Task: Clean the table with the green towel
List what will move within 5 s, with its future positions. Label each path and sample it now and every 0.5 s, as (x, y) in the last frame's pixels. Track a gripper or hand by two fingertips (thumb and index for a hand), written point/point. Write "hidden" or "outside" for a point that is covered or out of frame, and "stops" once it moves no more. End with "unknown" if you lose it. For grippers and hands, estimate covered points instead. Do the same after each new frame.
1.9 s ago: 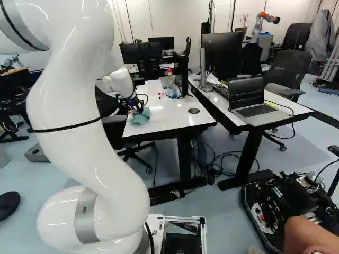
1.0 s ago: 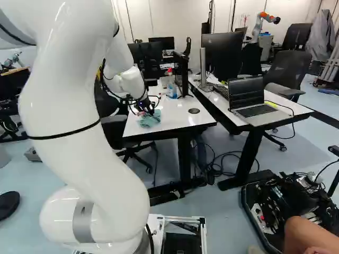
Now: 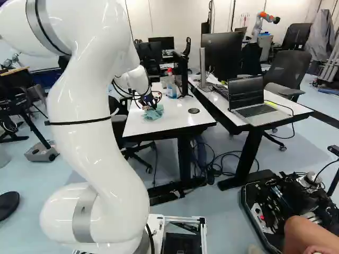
green towel: (153, 112) (148, 111) (142, 112) (137, 114) (134, 117) (139, 119) (145, 120) (149, 119) (152, 117) (155, 115) (158, 113)
robot's right gripper: (154, 112)/(157, 112) (149, 110)/(151, 110) (142, 111)/(145, 111) (137, 114)/(139, 114) (135, 118)/(137, 118) (139, 120)/(142, 120) (147, 121)/(149, 120) (152, 118)/(155, 118) (153, 116)/(155, 116) (155, 113)/(158, 113) (159, 111)/(162, 111)

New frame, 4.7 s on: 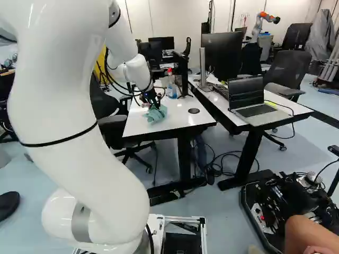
green towel: (156, 113) (159, 112) (162, 112) (164, 111) (163, 111) stops
human hand: (322, 253)/(305, 253) (322, 253)/(305, 253) (322, 253)/(305, 253) (322, 253)/(304, 253) (323, 253)/(302, 251) (324, 253)/(299, 249) stops
robot's right gripper: (157, 112)/(160, 112) (161, 112)/(164, 112) (165, 110)/(168, 110) (165, 109)/(168, 109) (163, 106)/(165, 106) (162, 107)/(164, 107) (162, 110)/(165, 109) stops

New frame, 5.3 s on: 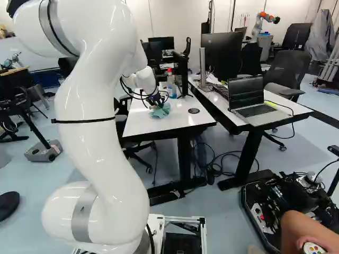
green towel: (160, 110) (155, 110) (148, 110) (144, 113) (149, 113) (154, 113) (158, 113) (156, 110) (153, 108) (147, 109) (145, 111)
robot's right gripper: (161, 110)/(163, 110) (154, 110)/(157, 110) (148, 110)/(150, 110) (144, 113)/(147, 113) (148, 116)/(150, 115) (155, 115)/(158, 115) (160, 113)/(162, 113) (159, 109)/(161, 109) (154, 108)/(156, 107) (147, 109)/(150, 108) (145, 112)/(147, 112)

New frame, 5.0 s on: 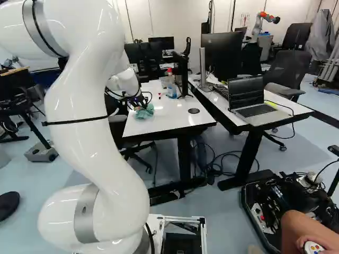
green towel: (145, 111) (148, 113) (151, 114) (149, 114) (148, 113) (147, 112) (147, 112) (151, 112) (158, 111) (167, 110) (176, 109)
white game controller: (313, 253) (313, 253) (313, 253) (314, 253) (315, 252) (314, 247) (313, 244) (313, 243) (313, 244) (321, 248) (323, 252)
human hand: (319, 252)/(298, 247) (321, 253)/(298, 247) (322, 253)/(299, 247) (324, 253)/(300, 248) (324, 253)/(302, 246) (321, 248)/(302, 240) (319, 243)/(302, 235) (318, 243)/(301, 234) (317, 242)/(302, 235) (325, 248)/(308, 240) (330, 252)/(309, 245)
robot's right gripper: (145, 112)/(147, 112) (148, 114)/(151, 113) (152, 114)/(155, 114) (150, 112)/(153, 112) (149, 112)/(152, 112) (148, 110)/(151, 110) (148, 110)/(151, 110) (152, 110)/(155, 110) (160, 110)/(163, 110) (169, 108)/(172, 108) (177, 107)/(180, 107)

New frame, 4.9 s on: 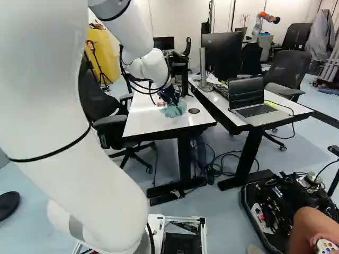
green towel: (174, 109) (182, 108) (189, 107) (192, 110) (192, 115) stops
white game controller: (325, 251) (315, 253) (316, 253) (318, 253) (320, 251) (320, 252) (321, 251) stops
human hand: (331, 252)/(311, 243) (326, 253)/(300, 250) (322, 250)/(301, 248) (320, 246)/(303, 245) (320, 244)/(305, 242) (318, 246)/(305, 243) (320, 246)/(306, 242) (320, 246)/(305, 242) (320, 246)/(305, 242) (320, 247)/(306, 242) (322, 245)/(308, 240)
robot's right gripper: (175, 107)/(178, 107) (184, 106)/(187, 106) (192, 105)/(195, 105) (194, 104)/(197, 105) (189, 103)/(203, 105) (185, 102)/(206, 104) (185, 102)/(206, 105) (182, 102)/(203, 105) (177, 104)/(198, 107) (169, 107)/(190, 109) (159, 112)/(181, 113)

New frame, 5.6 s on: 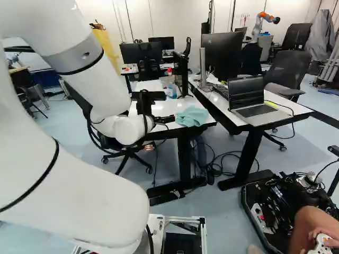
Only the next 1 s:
white game controller: (323, 247) (328, 243) (331, 241)
human hand: (324, 243)/(310, 237) (331, 238)/(319, 233) (336, 234)/(324, 230)
robot's right gripper: (151, 117)/(173, 118) (146, 120)/(170, 121) (145, 122)/(168, 122)

